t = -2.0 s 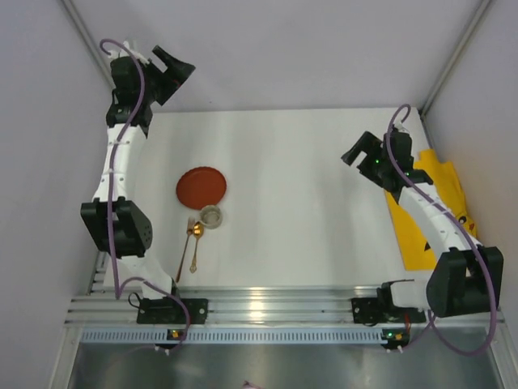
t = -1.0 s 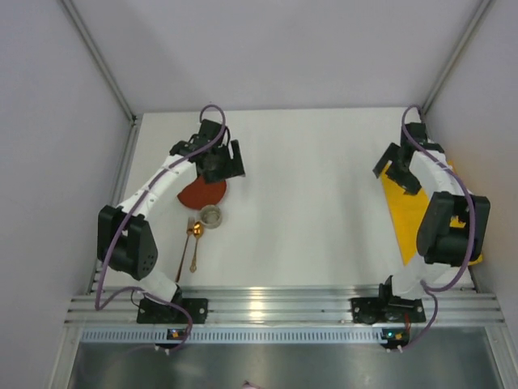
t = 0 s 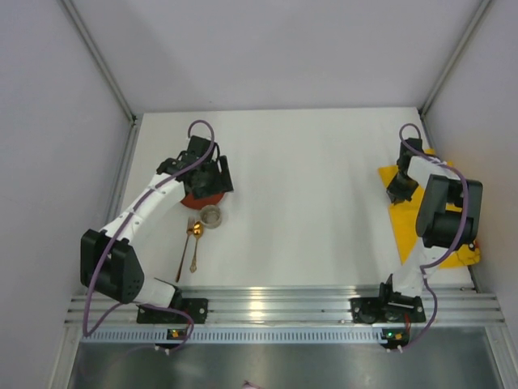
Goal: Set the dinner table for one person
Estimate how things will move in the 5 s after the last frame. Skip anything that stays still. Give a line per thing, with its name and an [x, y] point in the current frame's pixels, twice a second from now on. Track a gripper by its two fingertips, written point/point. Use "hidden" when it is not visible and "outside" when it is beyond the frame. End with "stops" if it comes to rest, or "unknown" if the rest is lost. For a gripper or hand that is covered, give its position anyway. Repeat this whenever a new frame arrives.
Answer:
yellow Pikachu placemat: [427, 212] [394, 205] [354, 199] [328, 196] [328, 196] [326, 199] [321, 202] stops
red round plate: [201, 187] [201, 187] [201, 187] [201, 187] [201, 187] [201, 187] [201, 187] [210, 175] [221, 161] [290, 147] [337, 169]
robot's left gripper: [211, 195]/[232, 190] [209, 189]/[230, 183] [207, 188]/[228, 182] [205, 188]/[226, 182] [180, 181]/[201, 174] [158, 198]/[176, 186] [168, 203]/[184, 192] [181, 203]/[183, 201] [189, 185]/[189, 185] [286, 147]/[286, 147] [330, 173]/[334, 172]
robot's right gripper: [394, 204]/[395, 204] [331, 200]/[331, 200] [276, 186]/[276, 186] [240, 171]/[256, 184] [304, 156]/[324, 169] [321, 202]/[343, 213] [312, 207]/[335, 216] [328, 182]/[354, 189] [355, 192]/[382, 202] [366, 193]/[394, 206] [373, 210]/[401, 227]

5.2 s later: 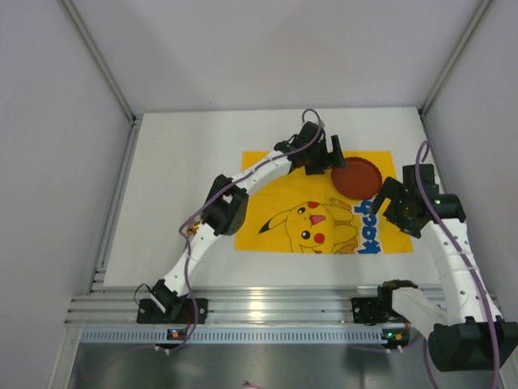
yellow Pikachu placemat: [321, 202] [312, 201] [298, 200] [293, 200] stops
red round plate: [356, 177] [347, 176] [332, 174] [326, 173] [326, 173] [326, 173] [326, 173] [326, 173] [324, 171] [321, 170] [311, 182]
small grey cup: hidden hidden [209, 216] [207, 216] [207, 216] [208, 214] [207, 196] [204, 174] [202, 180] [200, 186] [200, 187]
robot's left gripper: [324, 172]/[346, 165] [275, 173]/[297, 166] [246, 182]/[268, 176] [224, 151]/[249, 147] [187, 209]/[213, 205] [191, 212]/[205, 209] [199, 210]/[201, 210] [194, 179]/[195, 179] [188, 193]/[189, 193] stops
robot's right gripper: [373, 212]/[402, 228] [368, 212]/[396, 227] [367, 210]/[395, 225] [366, 211]/[394, 224] [365, 210]/[393, 223] [364, 209]/[393, 222] [363, 209]/[392, 221] [346, 188]/[366, 198] [345, 184]/[350, 187] [344, 181]/[344, 181] [337, 170]/[337, 171]

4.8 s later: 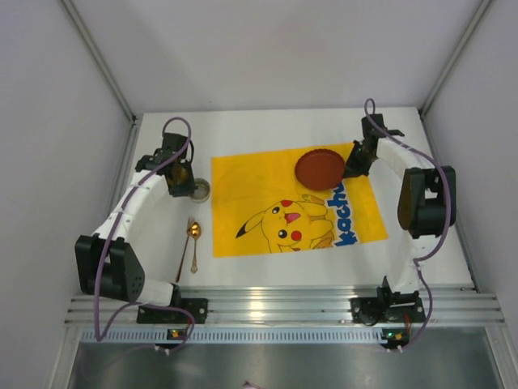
red round plate: [320, 169] [292, 208] [285, 210] stops
small grey cup: [199, 190] [201, 182] [206, 166] [271, 132] [310, 138] [339, 159] [336, 162] stops
robot's left gripper: [189, 194]/[190, 194] [191, 186]/[192, 186] [197, 170]/[198, 170] [257, 134]/[258, 134] [301, 143]/[302, 143] [331, 161]/[332, 161] [322, 159]/[332, 159] [293, 142]/[303, 140] [194, 231]/[205, 225] [190, 247]/[203, 239] [195, 245]/[200, 241]
robot's right gripper: [343, 176]/[343, 176] [316, 207]/[317, 207] [302, 208]/[320, 212] [331, 184]/[358, 194] [357, 211]/[384, 224] [367, 218]/[396, 232] [366, 220]/[395, 233] [367, 209]/[396, 223] [359, 208]/[387, 220] stops

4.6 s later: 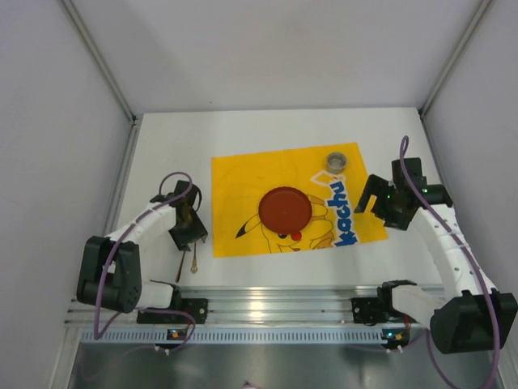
gold spoon: [195, 246] [197, 243] [216, 226] [262, 185] [287, 163] [294, 164] [327, 188] [326, 206] stops
robot's left gripper: [190, 249]/[202, 241] [196, 243]/[199, 241] [196, 211]/[196, 211] [268, 166]/[268, 166] [286, 158]/[286, 158] [273, 161]/[289, 156] [188, 191]/[211, 176] [175, 208]/[196, 192] [172, 221]/[192, 205] [174, 248]/[193, 232] [176, 248]/[186, 240]
robot's right gripper: [357, 211]/[384, 223] [359, 212]/[387, 224] [350, 209]/[377, 220] [289, 184]/[305, 190] [276, 184]/[285, 187] [288, 185]/[288, 185] [323, 209]/[323, 210] [326, 221]/[329, 224] [330, 221]/[344, 227] [333, 215]/[346, 222] [333, 216]/[346, 222]

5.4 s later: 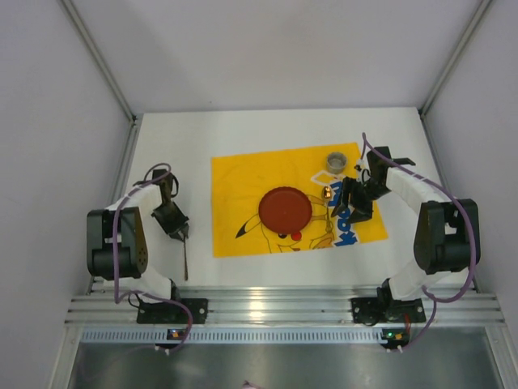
copper fork: [185, 246] [185, 234] [208, 209] [234, 194] stops
robot's left gripper: [184, 241]/[187, 239] [183, 227]/[183, 227] [224, 164]/[224, 164] [234, 186]/[234, 186] [214, 183]/[237, 182] [167, 192]/[194, 190] [172, 193]/[196, 191] [172, 190]/[197, 188] stops
robot's right gripper: [333, 216]/[346, 222] [332, 213]/[349, 222] [333, 209]/[356, 219] [337, 211]/[360, 221] [339, 210]/[363, 220] [348, 180]/[374, 190] [347, 188]/[373, 196] [351, 188]/[377, 196] [352, 202]/[379, 200] [356, 186]/[384, 184] [357, 184]/[385, 182]

